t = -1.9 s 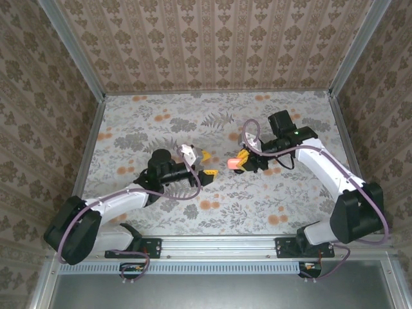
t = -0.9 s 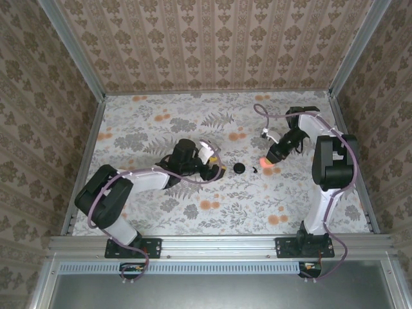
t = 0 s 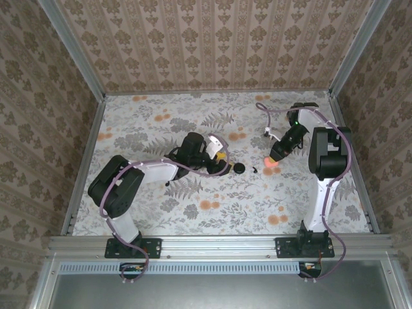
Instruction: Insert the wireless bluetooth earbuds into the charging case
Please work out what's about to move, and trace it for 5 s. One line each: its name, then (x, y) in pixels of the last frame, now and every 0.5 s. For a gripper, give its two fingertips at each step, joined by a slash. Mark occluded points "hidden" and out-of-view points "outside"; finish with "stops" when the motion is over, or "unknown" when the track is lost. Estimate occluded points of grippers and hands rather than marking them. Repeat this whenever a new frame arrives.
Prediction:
black round charging case: (239, 168) (239, 168) (239, 168) (239, 168) (239, 168) (239, 168) (239, 168) (239, 168) (239, 168) (237, 167) (231, 172)
robot's left gripper: (225, 157)/(232, 166) (227, 157)/(233, 166) (228, 155)/(234, 165) (235, 147)/(241, 160) (233, 140)/(242, 152) (232, 152)/(243, 160) (230, 162)/(242, 168) (233, 163)/(244, 168) (234, 166)/(245, 172) (234, 166)/(242, 170) (224, 165)/(229, 172)
robot's right gripper: (272, 162)/(273, 161) (271, 162)/(273, 161) (271, 157)/(275, 154) (271, 142)/(281, 137) (271, 144)/(285, 146) (273, 155)/(286, 161) (272, 161)/(285, 168) (271, 162)/(284, 169) (271, 162)/(283, 169) (271, 163)/(282, 169) (268, 164)/(277, 169)

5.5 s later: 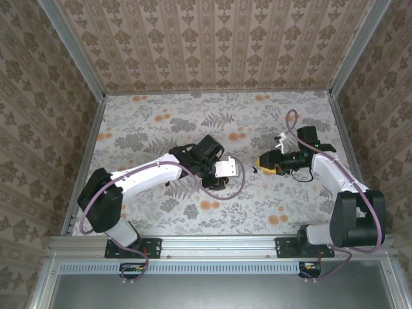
black round charging case: (223, 178) hidden hidden hidden hidden (230, 171) (231, 166) (230, 168) (228, 172) (226, 174) (224, 173)
robot's left gripper: (223, 175)/(224, 185) (226, 172)/(226, 183) (228, 172)/(228, 183) (229, 172)/(229, 182) (228, 171)/(228, 182) (216, 154)/(221, 172) (219, 154)/(221, 167) (228, 163)/(227, 172) (228, 170)/(227, 174) (223, 173)/(223, 176) (221, 172)/(221, 175)
robot's right gripper: (255, 164)/(261, 168) (240, 178)/(244, 180) (232, 177)/(235, 178) (230, 177)/(232, 178) (229, 177)/(231, 177) (236, 166)/(237, 165) (237, 166)/(238, 163) (235, 174)/(235, 171) (235, 176)/(235, 171) (238, 177)/(239, 164) (229, 181)/(230, 168)

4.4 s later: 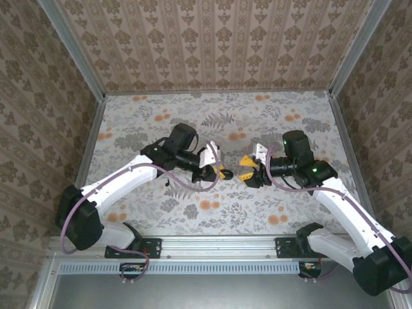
black round charging case: (226, 174) (224, 173) (224, 172) (230, 169) (230, 167) (229, 168) (229, 169) (226, 173) (225, 172) (225, 168) (224, 165)
robot's left gripper: (223, 172)/(223, 176) (221, 172)/(221, 175) (221, 171)/(221, 174) (217, 161)/(219, 175) (224, 163)/(224, 175) (228, 165)/(227, 172) (228, 168)/(227, 171) (223, 172)/(223, 176) (222, 173)/(222, 176) (221, 162)/(220, 174) (223, 163)/(222, 173)
robot's right gripper: (238, 177)/(240, 164) (230, 180)/(231, 167) (226, 176)/(227, 171) (233, 172)/(234, 170) (234, 170)/(234, 168) (234, 171)/(234, 168) (235, 174)/(235, 163) (231, 176)/(231, 163) (227, 176)/(227, 169) (229, 169)/(229, 165) (228, 167)/(227, 164)

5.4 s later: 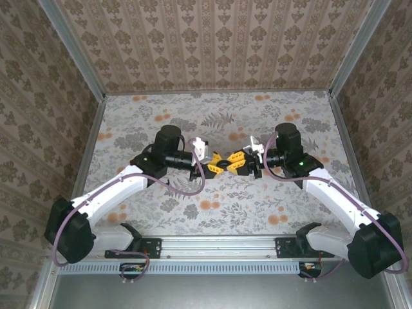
black round charging case: (223, 165) (224, 164) (222, 163) (219, 161) (213, 159) (208, 157) stops
robot's left gripper: (223, 164)/(223, 171) (223, 165)/(223, 169) (223, 166)/(223, 169) (216, 164)/(217, 168) (206, 159)/(208, 162) (205, 160)/(207, 163) stops
robot's right gripper: (228, 166)/(227, 163) (228, 167)/(228, 157) (233, 157)/(234, 147) (235, 151)/(240, 141) (242, 155)/(252, 152) (247, 163)/(256, 163) (246, 166)/(255, 165) (245, 168)/(253, 168) (242, 175)/(249, 174) (250, 170)/(260, 169) (253, 175)/(262, 175)

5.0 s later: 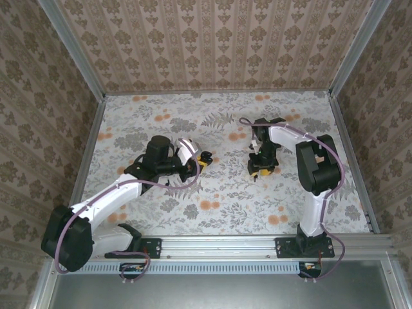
black round charging case: (205, 158) (205, 158) (210, 160) (214, 162) (218, 163) (221, 162) (222, 161) (222, 160) (222, 159) (222, 158) (219, 155)
black earbud: (255, 177) (255, 177) (254, 177) (252, 177) (248, 174) (238, 166) (230, 161) hidden hidden hidden hidden
robot's left gripper: (204, 161)/(205, 164) (204, 161)/(205, 164) (204, 161)/(205, 164) (210, 164)/(211, 167) (216, 167)/(218, 170) (219, 166)/(221, 168) (220, 165)/(222, 167) (220, 164)/(222, 166) (221, 162)/(223, 165) stops
robot's right gripper: (253, 175)/(261, 175) (252, 176)/(259, 176) (253, 176)/(258, 176) (252, 177)/(257, 177) (249, 171)/(252, 171) (237, 162)/(240, 162) (231, 155)/(233, 155) (227, 156)/(230, 156) stops

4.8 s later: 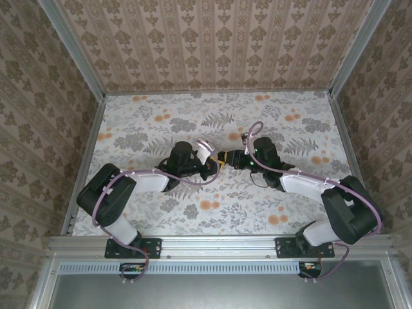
black round charging case: (222, 158) (215, 151) (207, 144) (176, 144) (150, 147) (146, 147) stops
black earbud: hidden hidden (167, 183) (167, 183) (167, 183) (167, 183) hidden hidden hidden hidden (199, 191)
robot's left gripper: (221, 161)/(223, 163) (220, 158)/(222, 161) (205, 148)/(208, 150) (168, 145)/(171, 146) (150, 150)/(152, 150) stops
robot's right gripper: (225, 155)/(228, 155) (223, 156)/(230, 156) (224, 150)/(231, 151) (197, 164)/(206, 164) (170, 178)/(177, 179) (164, 182)/(171, 183) (166, 184)/(172, 184) (169, 184)/(173, 183) (183, 178)/(187, 178) (199, 186)/(203, 185) (211, 193)/(217, 189)

